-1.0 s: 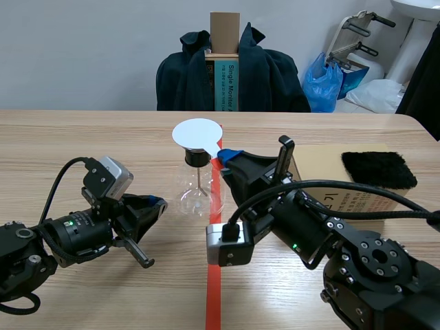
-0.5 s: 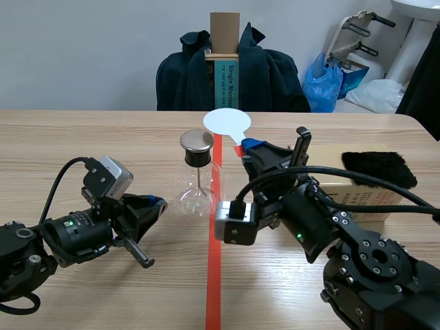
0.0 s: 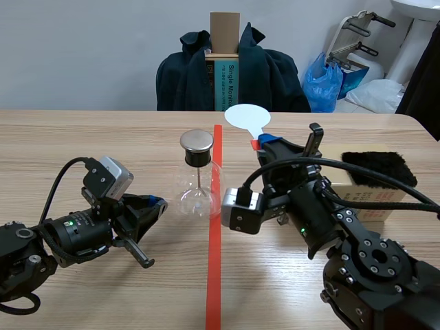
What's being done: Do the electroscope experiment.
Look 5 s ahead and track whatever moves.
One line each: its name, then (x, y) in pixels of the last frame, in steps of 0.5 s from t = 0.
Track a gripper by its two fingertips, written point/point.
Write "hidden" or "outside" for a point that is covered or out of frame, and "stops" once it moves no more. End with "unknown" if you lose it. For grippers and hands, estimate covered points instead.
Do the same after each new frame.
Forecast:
white paddle with red tape: (250, 123) (215, 136) (201, 140) (232, 129) (261, 122) (242, 129) (211, 138) (219, 137) (254, 128) (285, 123) (298, 138)
robot's right gripper: (261, 142)/(262, 141) (225, 159)/(225, 158) (222, 161)/(222, 160) (246, 149)/(246, 148) (276, 140)/(276, 139) (246, 149)/(246, 148) (223, 160)/(223, 159) (220, 163)/(220, 162) (254, 146)/(254, 145) (298, 131)/(298, 130) (353, 51)/(354, 50)

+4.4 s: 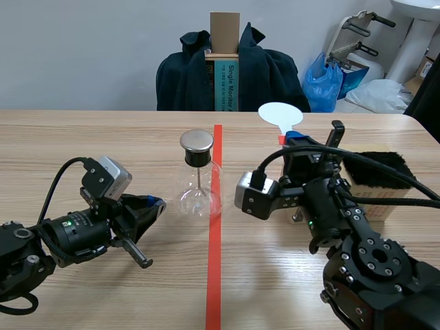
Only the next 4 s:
white paddle with red tape: (282, 120) (296, 135) (309, 149) (323, 164) (322, 165) (323, 168) stops
robot's left gripper: (160, 202)/(160, 202) (160, 202)/(160, 202) (123, 224)/(123, 224) (70, 197)/(95, 254) (23, 153)/(77, 202) (0, 148)/(66, 186) (3, 151)/(71, 198) (5, 155)/(72, 202) (5, 157)/(73, 204)
robot's right gripper: (289, 138)/(289, 138) (350, 44)/(351, 43) (343, 156)/(343, 155) (329, 182)/(329, 181) (324, 187)/(345, 149) (333, 240)/(356, 200) (362, 230)/(425, 182) (360, 133)/(435, 85) (393, 78)/outside

